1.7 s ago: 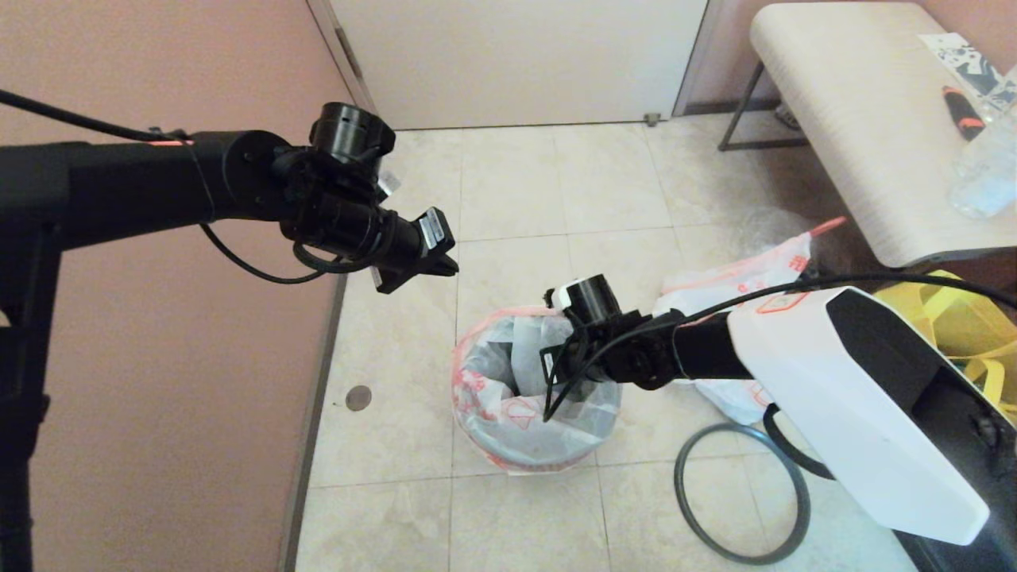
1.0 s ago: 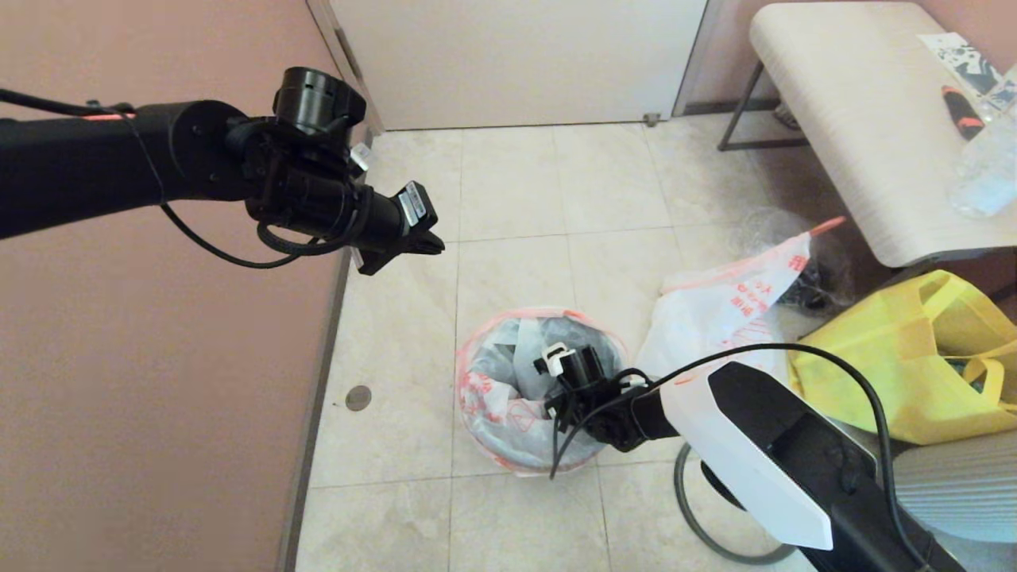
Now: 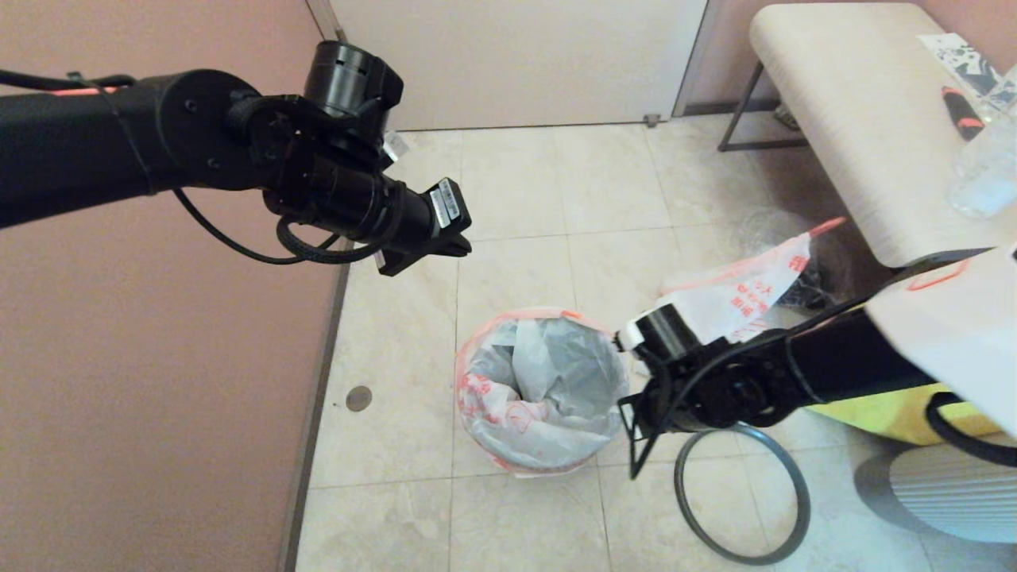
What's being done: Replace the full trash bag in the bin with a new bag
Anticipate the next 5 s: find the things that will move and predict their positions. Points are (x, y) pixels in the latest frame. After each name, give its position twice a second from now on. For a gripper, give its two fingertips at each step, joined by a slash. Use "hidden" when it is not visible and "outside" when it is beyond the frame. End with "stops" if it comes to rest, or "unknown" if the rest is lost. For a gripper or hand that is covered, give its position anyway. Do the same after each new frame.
gray retaining ring: (742, 493) (742, 493) (742, 493) (742, 493) (741, 493) (734, 494) (742, 456) (702, 371) (613, 336) (557, 376) (540, 407)
robot's left gripper: (465, 249)/(466, 248) (483, 276)/(484, 276) (491, 296)/(492, 295) (487, 294)/(489, 294) (486, 293)/(487, 293) (484, 286)/(485, 286) (481, 296)/(482, 296) (470, 284)/(472, 283) (464, 278)/(465, 278) (446, 256)/(448, 255) (429, 237)/(430, 236)
robot's right gripper: (649, 407)/(650, 406) (781, 406)/(782, 406) (800, 413)/(801, 412) (777, 441)/(804, 430) (776, 458)/(796, 449) (787, 465)/(788, 465) (811, 433)/(812, 433) (801, 361)/(802, 360) (696, 301)/(697, 302) (642, 357)/(643, 357) (620, 388)/(621, 388)

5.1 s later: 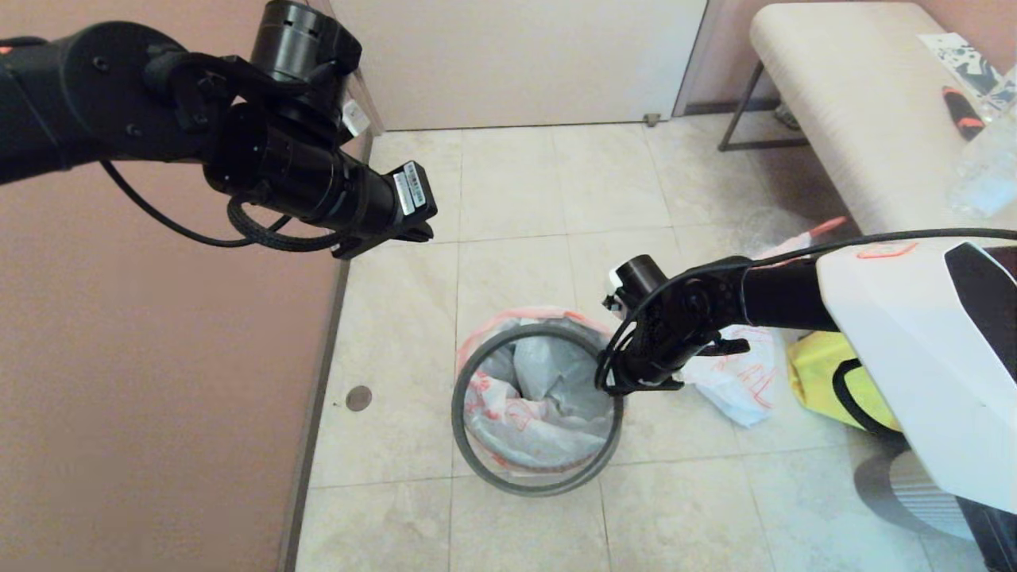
gray retaining ring: (537, 410) (540, 399) (543, 391) (545, 392) (561, 384) (555, 390) stops
robot's left gripper: (427, 234)/(428, 233) (426, 232)/(427, 231) (429, 233)/(430, 232) (437, 245)/(438, 244) (458, 272)/(459, 271) (463, 285)/(465, 285) (462, 286)/(463, 285) (472, 310)/(473, 309) (476, 361)/(477, 360) (483, 383)/(484, 383) (489, 389)/(490, 389)
robot's right gripper: (619, 387)/(620, 387) (620, 379)/(621, 379) (623, 372)/(624, 372) (625, 375)/(626, 375) (641, 369)/(642, 369) (632, 368)/(633, 368) (607, 366)/(646, 361) (605, 372)/(648, 371) (608, 369)/(609, 369) (608, 379)/(609, 379) (601, 390)/(602, 390)

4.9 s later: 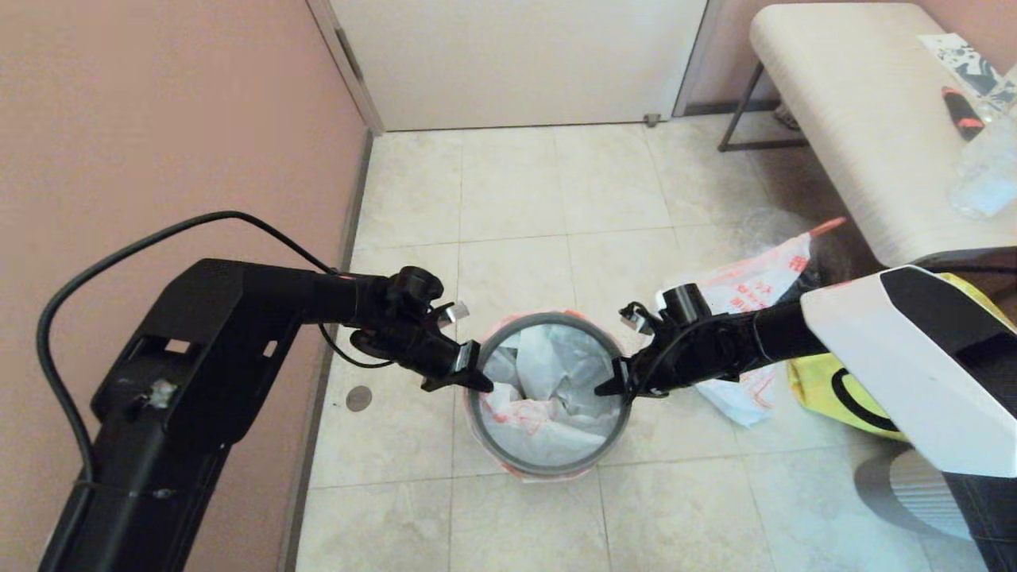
robot's left gripper: (488, 389)/(488, 389) (488, 391)/(489, 390) (485, 375)/(486, 375) (366, 366)/(367, 366) (47, 439)/(49, 438) outside outside outside outside outside outside
robot's right gripper: (603, 389)/(604, 389) (605, 392)/(606, 392) (618, 364)/(618, 364) (742, 361)/(744, 361) outside outside outside outside outside outside outside

